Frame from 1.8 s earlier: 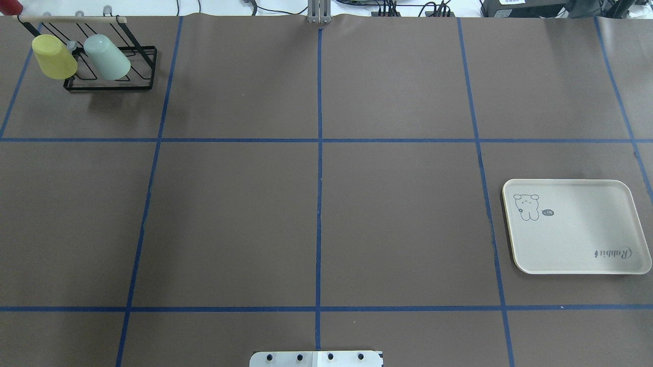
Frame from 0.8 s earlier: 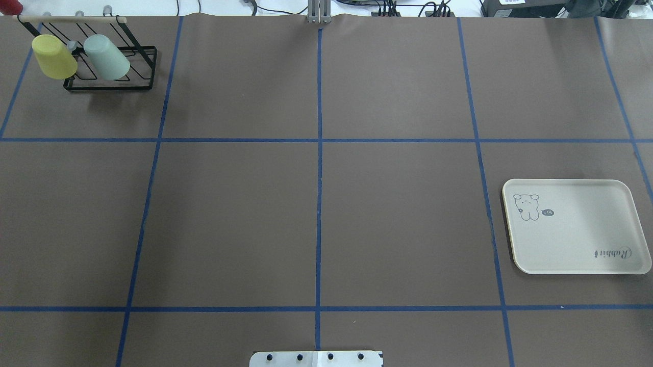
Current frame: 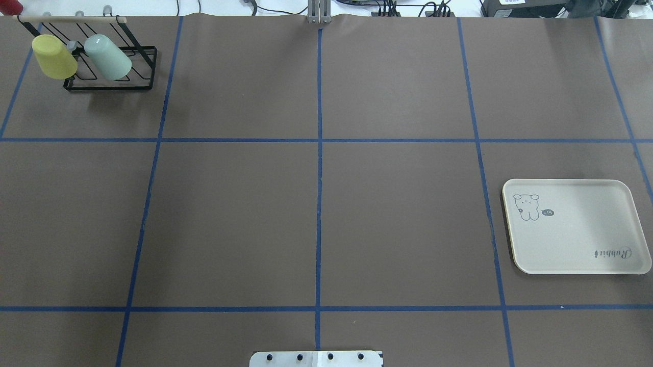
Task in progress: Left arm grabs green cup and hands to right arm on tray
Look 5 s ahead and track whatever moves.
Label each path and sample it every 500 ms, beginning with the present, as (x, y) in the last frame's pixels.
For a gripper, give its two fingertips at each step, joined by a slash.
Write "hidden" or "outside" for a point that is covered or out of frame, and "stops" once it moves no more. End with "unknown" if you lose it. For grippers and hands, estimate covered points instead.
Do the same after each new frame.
robot's left gripper: outside outside/(13, 123) (44, 100)/(87, 98) (69, 83)/(110, 81) (81, 77)/(121, 77) (75, 78)/(114, 77) (74, 69)/(113, 68) (79, 60)/(117, 58) (81, 59)/(119, 56) (80, 57)/(117, 55) (87, 50)/(113, 48)

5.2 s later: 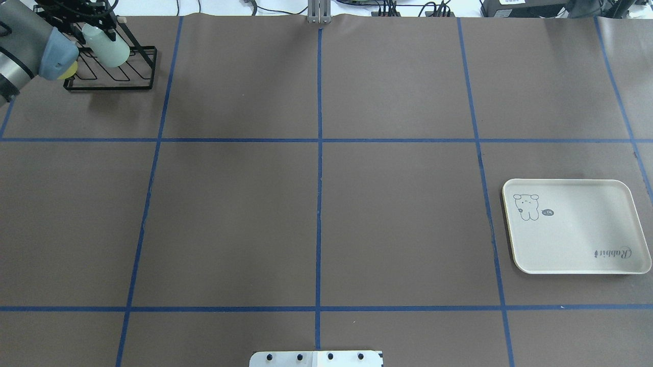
pale green cup: (105, 45) (97, 31) (91, 35) (164, 53) (252, 83) (290, 99) (288, 85) (284, 72) (283, 65) (283, 67) (284, 71)
robot's left gripper: (84, 42)/(111, 39) (66, 24)/(95, 20) (62, 31)/(92, 25) (137, 55)/(166, 39) (228, 90)/(254, 68) (274, 105)/(295, 72) (280, 89)/(283, 42) (266, 87)/(260, 34) (267, 97)/(261, 43) stops
robot's right gripper: outside outside outside (560, 119)/(595, 122) (466, 98)/(497, 116) (422, 92)/(448, 121) (401, 84)/(421, 125) (360, 84)/(372, 137) (341, 87)/(351, 143) (333, 84)/(343, 141) (331, 83)/(341, 141)

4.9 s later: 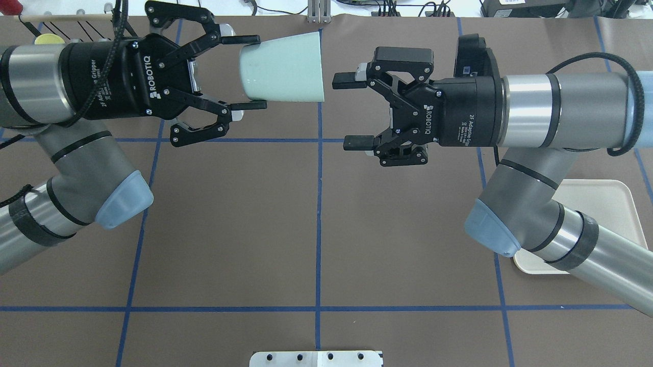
pale green cup: (283, 68) (289, 78) (296, 88) (311, 95) (337, 101) (363, 106) (420, 118) (479, 121) (540, 132) (593, 171) (603, 200)
robot's left gripper: (267, 100)/(261, 44) (277, 115)/(272, 59) (282, 123)/(278, 67) (283, 125)/(279, 69) (276, 137)/(269, 55) (249, 135)/(239, 56) (220, 102)/(219, 34) (170, 86)/(189, 37) (93, 84)/(125, 53) (18, 89)/(58, 75) outside/(16, 92)
robot's right gripper: (332, 83)/(342, 141) (325, 85)/(335, 142) (312, 99)/(320, 143) (311, 110)/(315, 133) (317, 120)/(317, 123) (347, 127)/(347, 130) (420, 138)/(421, 140) (496, 131)/(497, 132) (564, 155)/(565, 156) (598, 177)/(600, 178) (619, 200)/(621, 200)

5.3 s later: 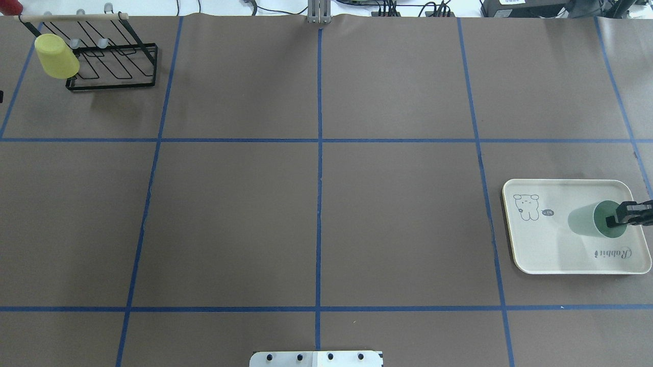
robot's right gripper: (608, 221)/(610, 221) (602, 234)/(604, 234) (606, 227)/(607, 227) (601, 223)/(603, 223) (594, 219)/(616, 222) (621, 190)/outside outside outside outside outside outside

